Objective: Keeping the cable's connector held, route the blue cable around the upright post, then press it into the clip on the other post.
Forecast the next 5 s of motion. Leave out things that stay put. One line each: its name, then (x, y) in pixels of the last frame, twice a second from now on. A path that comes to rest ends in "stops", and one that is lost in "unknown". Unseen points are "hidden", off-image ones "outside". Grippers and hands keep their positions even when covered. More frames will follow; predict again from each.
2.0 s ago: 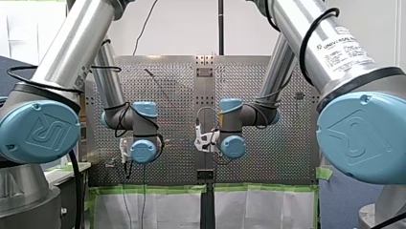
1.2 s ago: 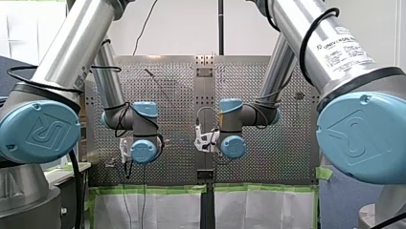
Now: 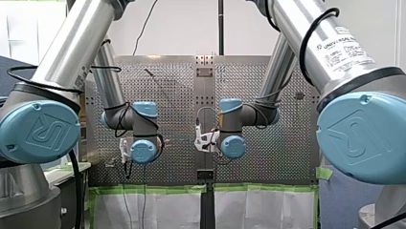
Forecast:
robot's right gripper: (218, 135) (218, 135) (218, 135) (218, 135) (218, 135) (218, 135) (218, 135) (219, 143) stops

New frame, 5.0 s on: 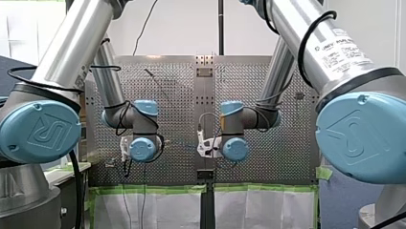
thin blue cable: (145, 169) (146, 163) (142, 157) (139, 151) (138, 146) (136, 140) (134, 133) (132, 128) (131, 125) (126, 122) (112, 123)
robot's left gripper: (160, 141) (161, 130) (157, 116) (152, 109) (149, 99) (146, 89) (144, 75) (143, 60) (142, 55) (139, 49) (131, 54)
robot's right gripper: (221, 142) (216, 126) (214, 118) (212, 101) (209, 89) (206, 86) (205, 76) (203, 66) (201, 61) (198, 60) (197, 58)

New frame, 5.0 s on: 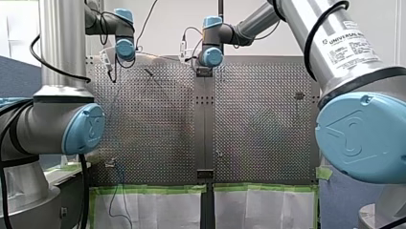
thin blue cable: (112, 123) (108, 125) (109, 128) (116, 132) (129, 136) (137, 138) (138, 139) (139, 140) (144, 140) stops
robot's left gripper: (131, 54) (133, 64) (135, 74) (138, 80) (137, 84) (141, 90) stops
robot's right gripper: (197, 58) (196, 65) (198, 70) (198, 76) (196, 88) (195, 97) (198, 114) (199, 128) (202, 148) (203, 166) (207, 177)

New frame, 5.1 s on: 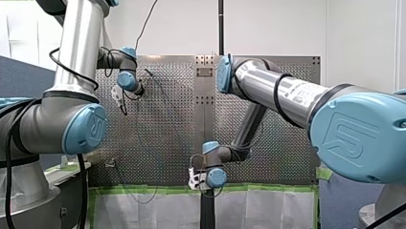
robot's left gripper: (142, 89) (141, 89) (141, 89) (141, 90) (141, 90) (139, 92) (138, 92) (134, 93) (135, 86) (136, 82) (137, 80)
robot's right gripper: (208, 181) (221, 191) (235, 197) (242, 195) (244, 179) (246, 177) stops

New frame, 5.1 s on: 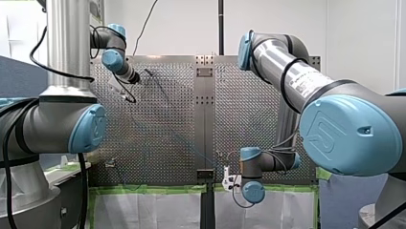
robot's left gripper: (137, 79) (140, 67) (137, 60) (138, 58) (139, 60) (143, 62) (142, 63) (141, 63) (141, 63) (143, 63) (151, 67)

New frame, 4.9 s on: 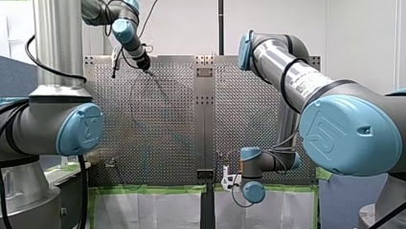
robot's left gripper: (149, 66) (158, 69) (163, 74) (170, 78) (167, 87) (168, 91) (167, 100) (169, 101) (168, 109) (168, 119) (171, 133)

